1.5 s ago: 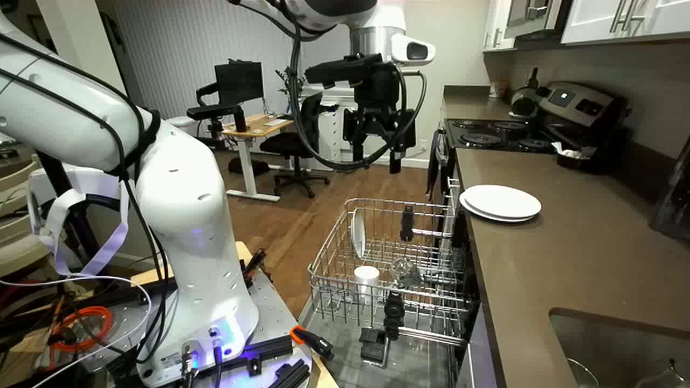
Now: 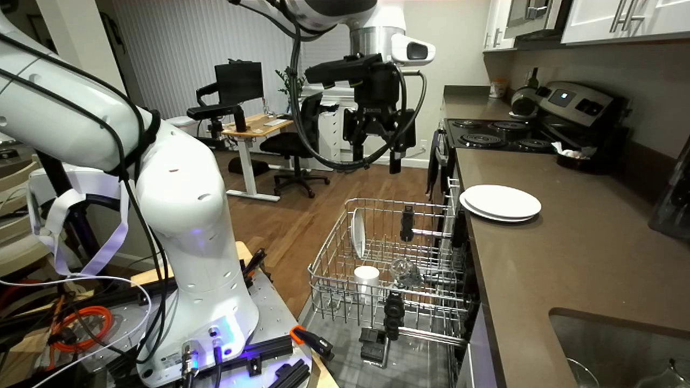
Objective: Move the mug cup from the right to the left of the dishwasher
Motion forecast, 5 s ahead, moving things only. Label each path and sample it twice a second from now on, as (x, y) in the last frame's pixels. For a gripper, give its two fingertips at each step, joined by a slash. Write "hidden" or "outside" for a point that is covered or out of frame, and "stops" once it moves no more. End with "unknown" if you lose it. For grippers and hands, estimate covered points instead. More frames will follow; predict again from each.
gripper: (394, 173)/(360, 166) (393, 170)/(359, 164) (376, 157)/(343, 156) (363, 171)/(331, 174) (370, 195)/(339, 197) (374, 201)/(344, 202) (375, 217)/(346, 216) (376, 250)/(349, 246) (385, 273)/(359, 266) (385, 278)/(359, 270) (385, 287)/(359, 278)

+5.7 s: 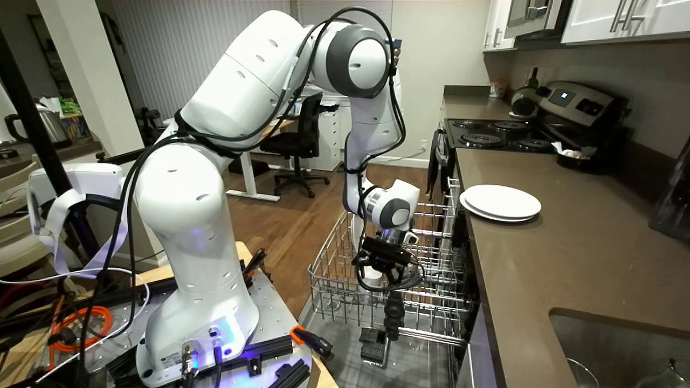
white mug: (367, 283) (367, 283) (367, 283) (367, 283) (367, 283) (367, 283) (367, 282) (368, 279) (369, 274) (369, 266) (367, 253)
gripper: (385, 293)/(360, 282) (387, 288)/(362, 277) (382, 289)/(356, 277) (381, 291)/(356, 283) (372, 294)/(359, 290) (366, 294)/(363, 293) (367, 293)/(360, 291) (370, 290)/(360, 287) (368, 288)/(363, 286) (364, 279)/(359, 277) (364, 260)/(359, 259)

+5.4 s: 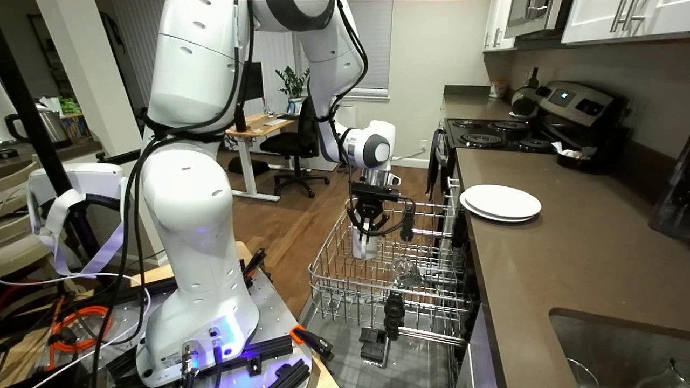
white mug: (365, 244) (379, 227) (396, 221) (406, 221) (413, 221) (414, 223) (414, 225) (419, 226) (426, 228) stops
gripper: (366, 242)/(361, 241) (380, 226)/(375, 226) (395, 220)/(390, 220) (405, 220)/(401, 219) (413, 220)/(409, 219) (413, 222)/(408, 222) (413, 224)/(408, 223) (419, 223)/(415, 222) (426, 228)/(422, 227) stops

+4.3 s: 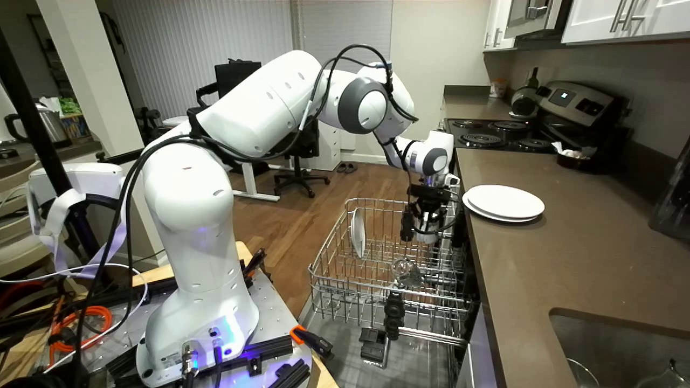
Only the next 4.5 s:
white mug: (428, 230) (426, 229) (424, 231) (422, 235) (419, 243) stops
gripper: (426, 230)/(422, 229) (425, 229)/(421, 228) (423, 228)/(419, 227) (419, 235)/(415, 234) (417, 244)/(413, 242) (416, 245)/(413, 244) (421, 244)/(407, 238) (425, 229)/(404, 220) (413, 226)/(391, 217) (416, 221)/(393, 214)

